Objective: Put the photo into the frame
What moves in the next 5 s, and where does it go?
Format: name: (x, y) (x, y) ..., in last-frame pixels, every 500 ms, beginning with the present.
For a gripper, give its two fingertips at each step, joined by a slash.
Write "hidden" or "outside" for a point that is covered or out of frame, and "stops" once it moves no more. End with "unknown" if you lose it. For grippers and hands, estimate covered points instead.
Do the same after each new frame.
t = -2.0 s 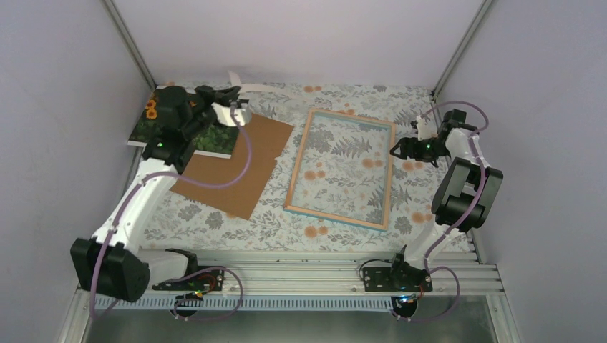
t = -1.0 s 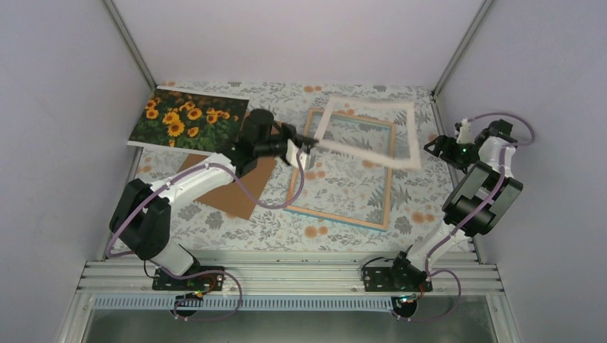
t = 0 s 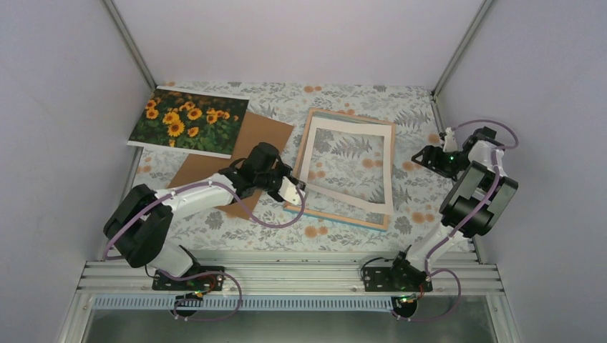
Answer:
sunflower photo with white back: (189, 121) (189, 121) (189, 121) (189, 121) (189, 121) (189, 121) (188, 119) (188, 117) (198, 114) (233, 110) (300, 108)
robot's left gripper: (304, 184)/(304, 184) (301, 184)/(301, 184) (303, 180)/(300, 188) (295, 174)/(287, 198) (277, 145)/(282, 173) (223, 118)/(242, 141) (219, 140)/(231, 164) (221, 139)/(227, 150) (216, 133)/(216, 133) (240, 107)/(240, 107) (262, 92)/(262, 93)
robot's right gripper: (413, 159)/(428, 167) (408, 158)/(423, 165) (407, 158)/(422, 165) (401, 157)/(416, 163) (381, 159)/(396, 162) (356, 153)/(371, 151) (353, 148)/(369, 147) (355, 148)/(371, 147) (355, 149)/(372, 148) (354, 139)/(373, 134) (353, 124)/(370, 103)

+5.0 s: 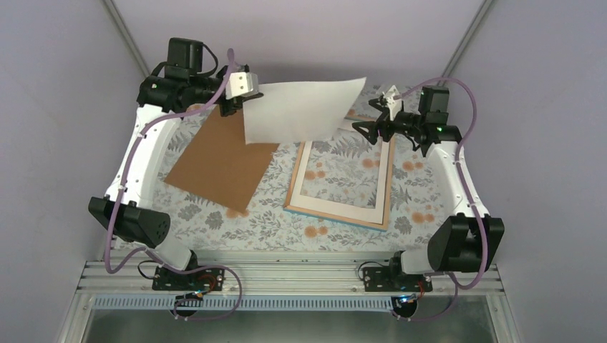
sunflower photo with white back: (303, 111) (314, 121) (316, 161) (341, 181) (348, 185) (346, 190) (344, 190) (343, 190) (340, 182) (338, 173) (339, 168)
robot's left gripper: (262, 94)/(262, 94) (268, 93)/(268, 93) (257, 73)/(272, 93) (243, 83)/(264, 97) (257, 137)/(272, 141) (270, 166)/(281, 160) (285, 168)/(291, 163) (289, 162)/(292, 160) (293, 147)/(293, 147) (299, 131)/(299, 131) (297, 126)/(306, 128)
robot's right gripper: (353, 125)/(369, 104) (349, 124)/(350, 123) (348, 151)/(348, 151) (369, 142)/(369, 142) (369, 144)/(369, 144) (370, 150)/(370, 151) (370, 152)/(370, 153) (370, 154)/(371, 154) (371, 154)/(371, 154) (373, 150)/(373, 150) (379, 141)/(379, 141)

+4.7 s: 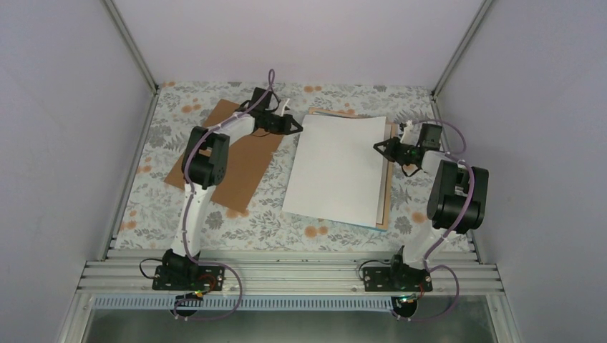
robot's left gripper: (302, 129)/(302, 129) (287, 124)/(299, 126) (280, 123)/(292, 125) (280, 125)/(292, 126) (275, 119)/(292, 122) (252, 110)/(273, 122) (236, 154)/(252, 174) (234, 175)/(244, 198) (224, 178)/(236, 201) (182, 167)/(195, 190) (221, 104)/(238, 121)
robot's right gripper: (375, 146)/(376, 146) (379, 141)/(380, 142) (381, 138)/(382, 138) (380, 140)/(381, 140) (371, 139)/(386, 151) (382, 118)/(402, 125) (387, 77)/(404, 80) (393, 53)/(400, 65) (391, 43)/(392, 59) (376, 71)/(384, 78) (325, 121)/(339, 120)

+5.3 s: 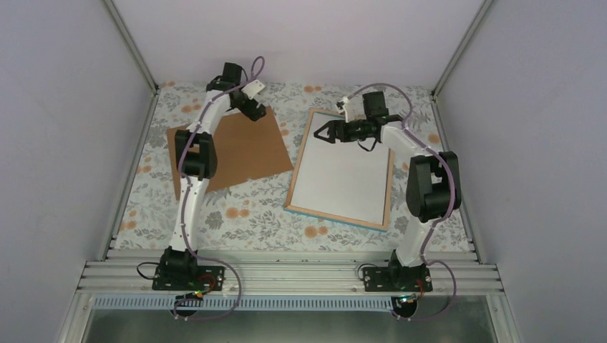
brown backing board: (228, 153) (222, 167) (218, 176) (217, 178) (214, 178) (212, 171) (236, 169) (255, 170) (255, 170) (255, 170) (261, 138)
robot's left gripper: (248, 100)/(264, 114) (249, 118)/(263, 126) (220, 125)/(238, 130) (145, 166)/(169, 162) (150, 175)/(170, 172) (154, 172)/(171, 170) (186, 159)/(201, 161) (201, 150)/(220, 158) (259, 182)/(262, 212) (268, 186)/(270, 209) (263, 186)/(263, 191)
robot's right gripper: (314, 135)/(328, 134) (295, 142)/(308, 141) (271, 152)/(287, 155) (260, 155)/(279, 161) (255, 154)/(274, 160) (254, 146)/(268, 155) (273, 125)/(283, 132) (314, 138)/(326, 148) (323, 129)/(339, 134) (345, 110)/(366, 112) (351, 110)/(373, 109)

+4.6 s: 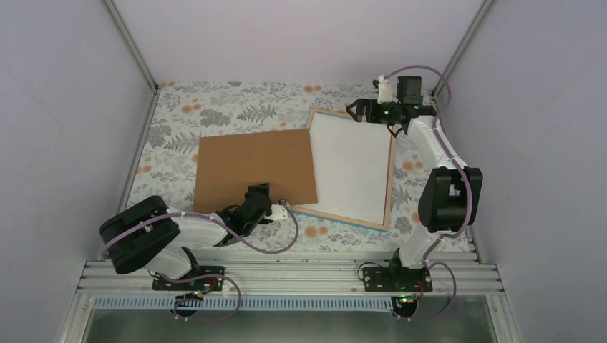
sunflower photo with white back: (343, 167) (343, 167) (343, 167) (343, 167) (343, 167) (343, 167) (343, 167) (343, 167) (342, 167) (341, 166) (330, 166)
brown backing board: (255, 170) (262, 131) (269, 92) (283, 61) (308, 111) (324, 138) (333, 154) (341, 158) (342, 159) (340, 162) (329, 163)
wooden picture frame: (343, 168) (343, 168) (343, 168) (343, 168) (343, 168) (343, 168) (343, 168) (343, 168) (343, 167) (341, 167) (330, 166)
robot's left gripper: (267, 184)/(270, 205) (260, 185)/(261, 186) (256, 111)/(256, 111) (247, 56)/(248, 56) (266, 97)/(266, 97) (290, 113)/(290, 113) (301, 130)/(301, 130) (310, 132)/(310, 132) (314, 137)/(317, 132) (299, 132)/(315, 131) (254, 144)/(271, 146)
robot's right gripper: (347, 109)/(368, 110) (351, 110)/(374, 109) (365, 99)/(387, 94) (352, 113)/(363, 107) (377, 110)/(388, 108) (394, 143)/(405, 149) (391, 162)/(400, 168) (388, 168)/(396, 175) (388, 167)/(396, 174) (388, 160)/(396, 168) (362, 156)/(369, 161)

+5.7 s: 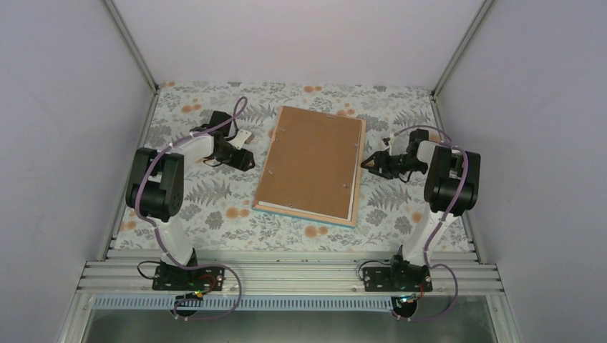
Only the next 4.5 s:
sunflower photo with white back: (312, 165) (313, 165) (312, 165) (308, 167) (306, 168) (306, 168) (310, 163) (303, 155) (308, 154) (308, 154)
wooden picture frame: (313, 165) (313, 165) (313, 166) (309, 168) (307, 168) (307, 168) (310, 163) (303, 156) (308, 154) (308, 154)
robot's left gripper: (241, 160)/(254, 166) (250, 163)/(262, 170) (256, 162)/(267, 171) (246, 168)/(258, 182) (250, 142)/(264, 162) (251, 183)/(253, 211) (239, 170)/(246, 197) (224, 138)/(240, 158) (224, 147)/(242, 161) (226, 147)/(244, 159)
robot's right gripper: (362, 166)/(370, 171) (360, 166)/(368, 172) (356, 167)/(363, 172) (352, 171)/(358, 176) (359, 137)/(368, 137) (345, 113)/(358, 112) (343, 121)/(354, 119) (356, 171)/(366, 167) (361, 160)/(372, 157) (373, 156)/(380, 157)

